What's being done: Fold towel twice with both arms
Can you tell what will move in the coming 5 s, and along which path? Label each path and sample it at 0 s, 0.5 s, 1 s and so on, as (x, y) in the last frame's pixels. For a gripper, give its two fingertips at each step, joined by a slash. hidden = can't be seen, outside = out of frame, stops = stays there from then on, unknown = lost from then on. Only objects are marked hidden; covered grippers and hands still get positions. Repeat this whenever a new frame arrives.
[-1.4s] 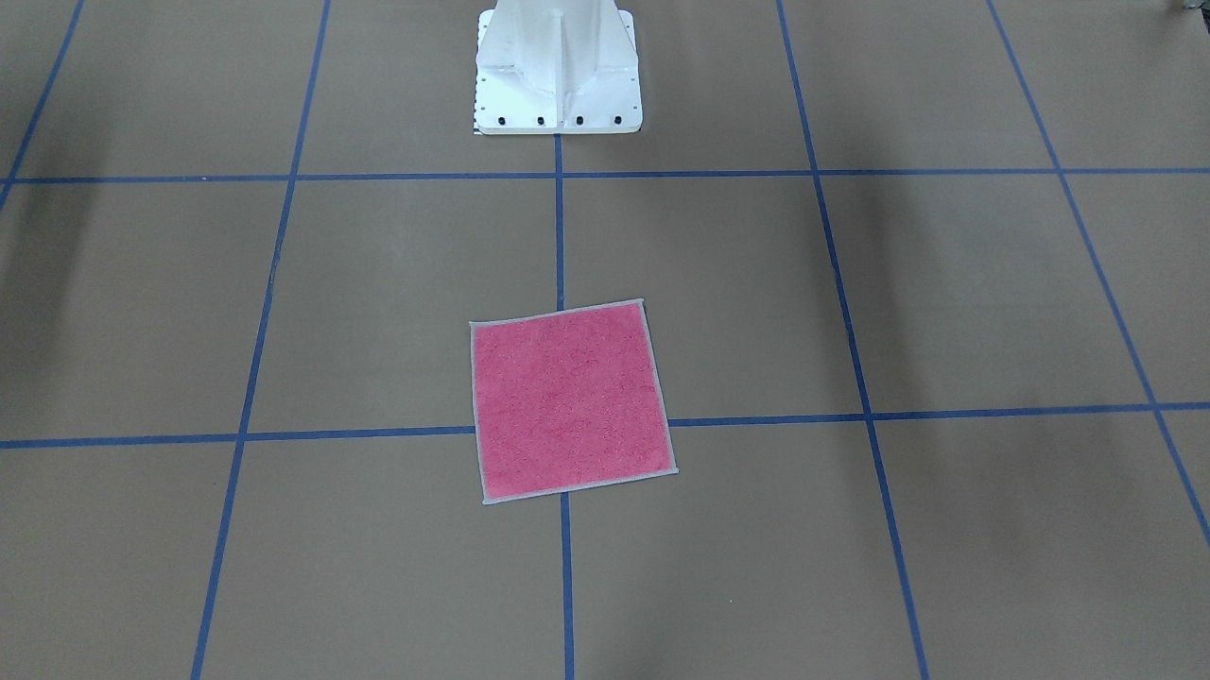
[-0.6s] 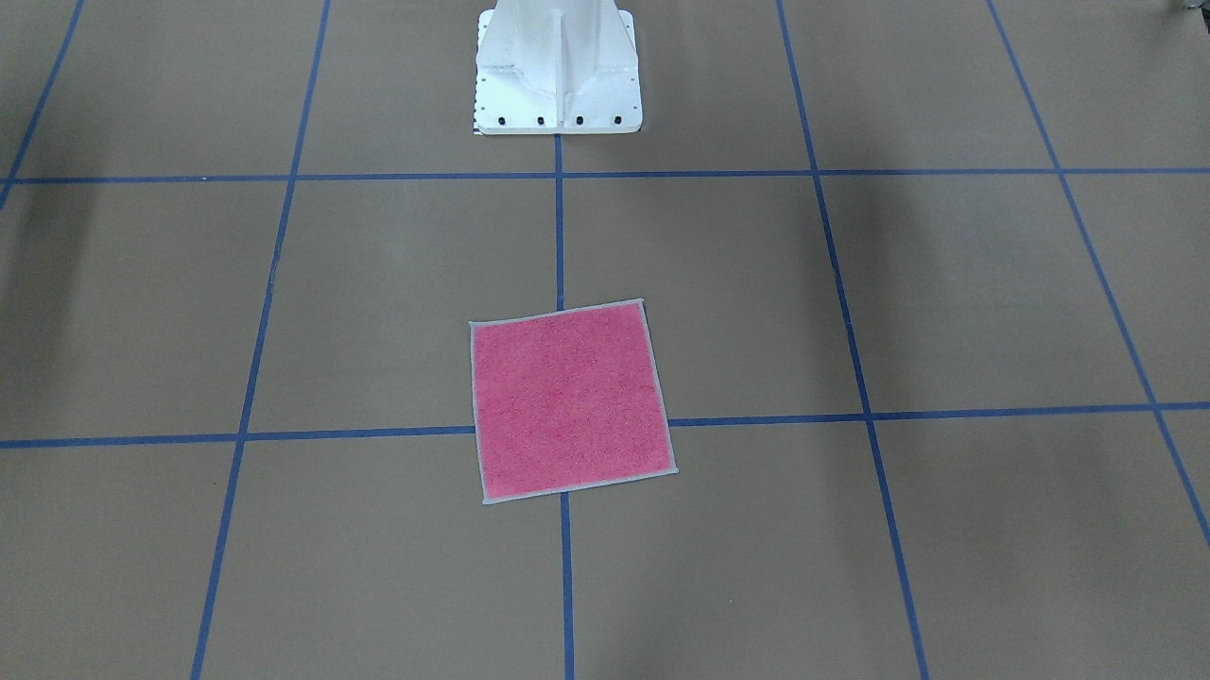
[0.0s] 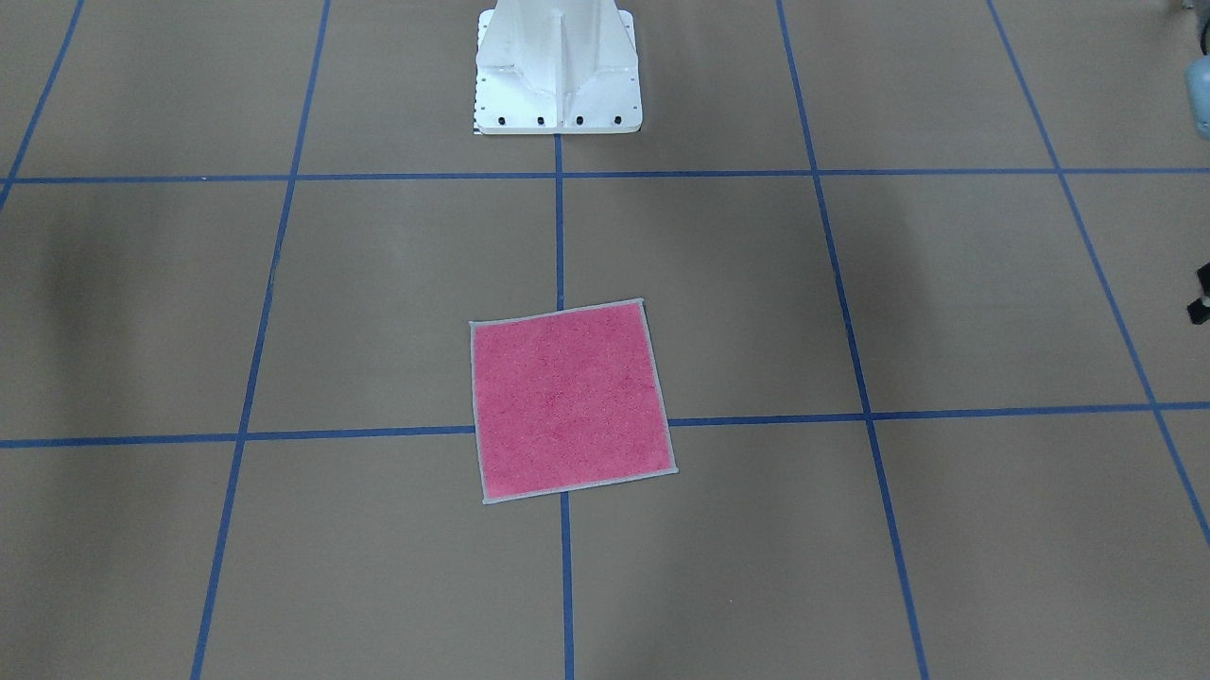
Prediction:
robot's left gripper: outside/(1200, 313) (992, 335)/(918, 324) (775, 300)/(718, 301) (655, 304)/(602, 311) (648, 310)/(595, 320) (647, 311)/(596, 320) (643, 310)/(597, 319) (640, 311)/(598, 319) (632, 312)/(601, 318) (616, 316)/(616, 316) (611, 314)/(611, 314)
robot's right gripper: outside (74, 349)/outside (197, 344)/(122, 365) (269, 330)/(197, 350) (277, 327)/(205, 348) (278, 327)/(206, 348) (278, 328)/(207, 348) (279, 328)/(207, 348) (278, 328)/(206, 349) (281, 328)/(209, 349) (335, 326)/(264, 340)

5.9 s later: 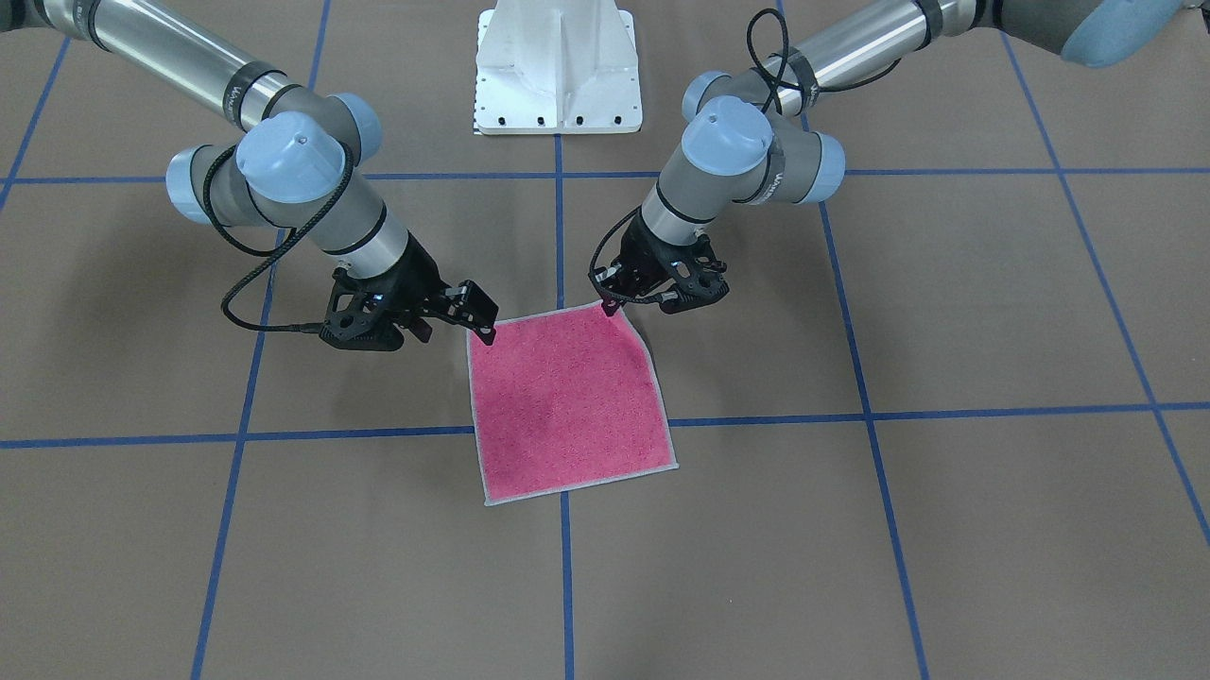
robot's left gripper: (607, 313)/(606, 313) (606, 313)/(605, 313) (605, 312)/(605, 312) (605, 312)/(604, 312) (604, 311)/(604, 311) (603, 310)/(603, 310) (601, 306)/(601, 307) (596, 287)/(595, 287) (622, 311)/(621, 311) (644, 336)/(643, 336) (654, 351)/(654, 351)
robot's right gripper: (491, 341)/(432, 339) (507, 333)/(451, 330) (509, 331)/(455, 327) (505, 333)/(458, 329) (501, 334)/(464, 331) (486, 334)/(482, 334) (488, 329)/(487, 329) (503, 304)/(502, 304) (502, 316)/(501, 316) (497, 361)/(496, 361) (480, 401)/(480, 401)

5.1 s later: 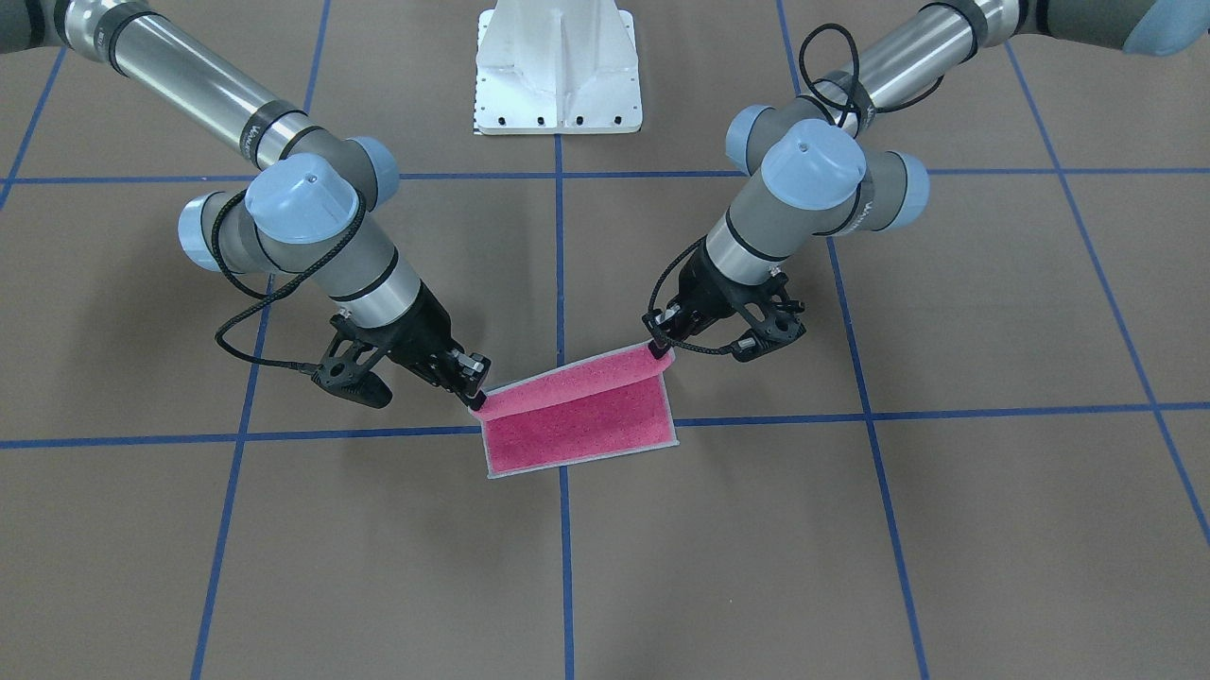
robot's left gripper: (655, 353)/(654, 353) (647, 374)/(647, 374) (651, 388)/(650, 388) (652, 392)/(652, 392) (655, 395)/(651, 397) (681, 384)/(633, 406) (699, 399)/(647, 424) (730, 405)/(677, 432) (738, 408)/(685, 436) stops
robot's right gripper: (480, 405)/(479, 405) (490, 410)/(490, 410) (500, 422)/(499, 422) (501, 431)/(501, 431) (505, 433)/(495, 431) (523, 435)/(471, 420) (519, 432)/(462, 415) (512, 422)/(451, 409) (518, 407)/(462, 399) (510, 404)/(472, 399) (490, 406)/(482, 405)

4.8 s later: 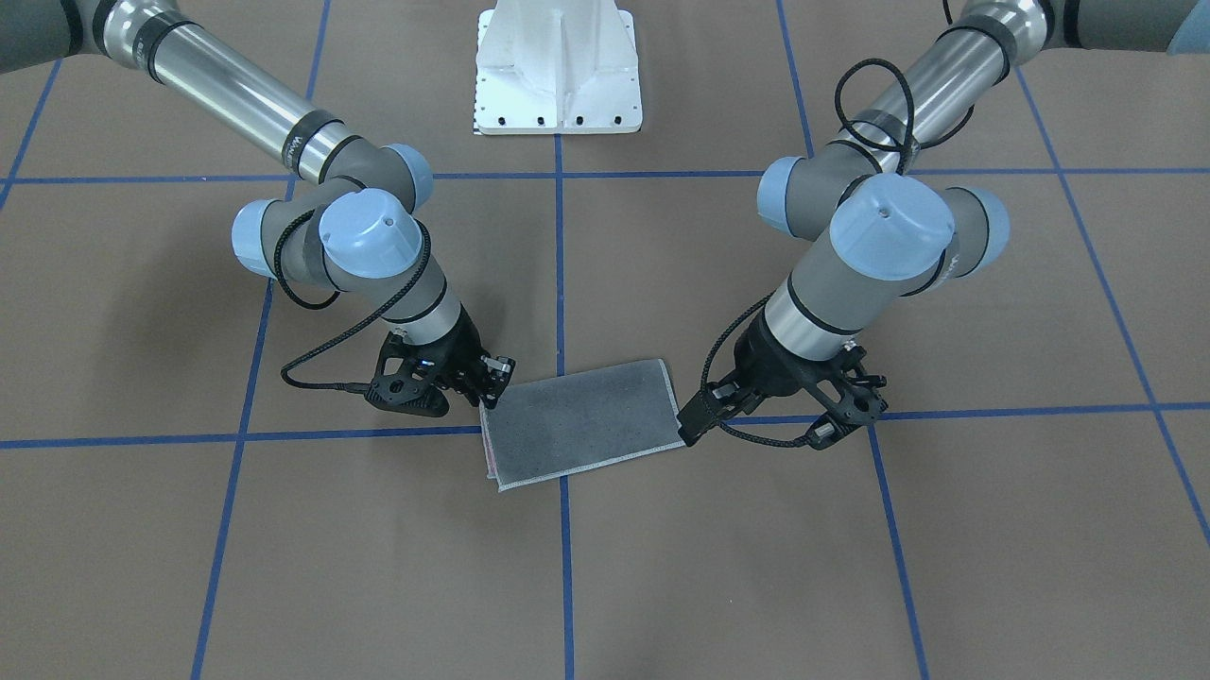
pink and grey towel: (584, 423) (583, 418) (561, 391) (573, 344) (595, 308) (613, 308) stops
robot's left gripper: (741, 410)/(688, 438) (744, 412)/(691, 440) (747, 413)/(694, 442) (750, 414)/(697, 443) (758, 414)/(706, 443) (761, 414)/(710, 443) (760, 413)/(708, 442) (757, 412)/(705, 440) (708, 380)/(660, 410) (635, 320)/(588, 347) (644, 308)/(600, 334)
robot's right gripper: (496, 405)/(478, 403) (487, 398)/(486, 398) (481, 347)/(480, 347) (524, 277)/(523, 277) (608, 226)/(607, 226) (641, 231)/(641, 231) (656, 230)/(648, 231) (678, 236)/(621, 243) (540, 317)/(475, 322) (433, 373)/(368, 381) (423, 384)/(357, 391)

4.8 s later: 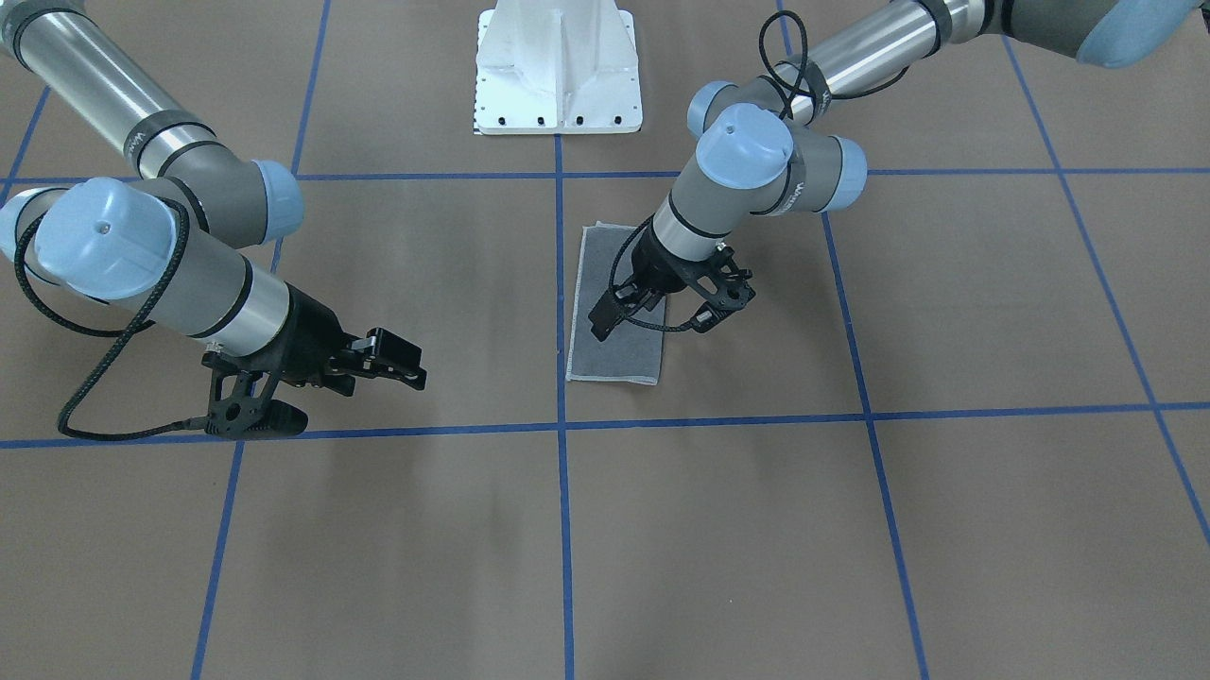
robot's left gripper: (641, 310)/(596, 336) (642, 304)/(598, 330) (640, 303)/(596, 328) (648, 311)/(603, 336) (651, 314)/(606, 339) (653, 315)/(608, 341) (656, 319)/(611, 344) (672, 319)/(627, 344) (706, 277)/(662, 298) (682, 239)/(637, 255) (676, 234)/(634, 248)

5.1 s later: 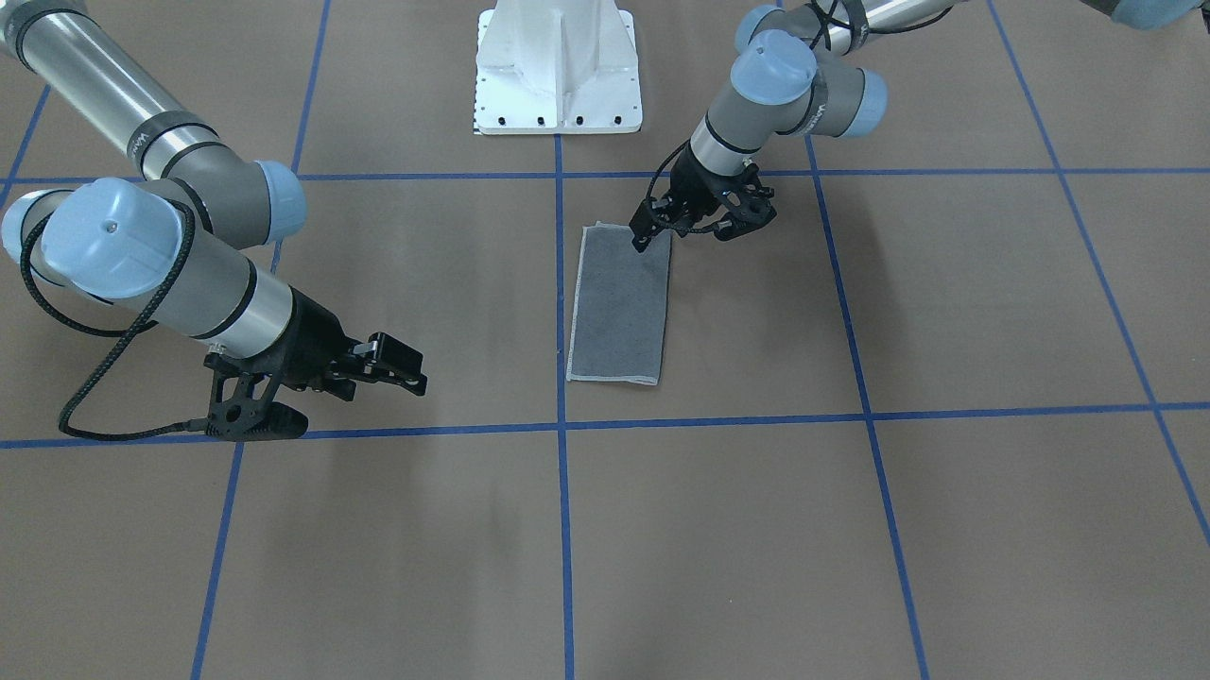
pink and grey towel: (618, 304) (618, 303) (618, 302) (621, 310) (625, 322) (628, 333) (628, 345) (628, 357) (628, 369) (635, 380) (641, 389)
robot's left gripper: (675, 235)/(635, 249) (672, 239)/(639, 251) (653, 243)/(647, 244) (631, 222)/(630, 223) (623, 251)/(622, 251) (642, 306)/(641, 306) (640, 319)/(639, 319) (616, 347)/(615, 348) (637, 386)/(637, 386) (645, 395)/(644, 395) (658, 402)/(657, 402)

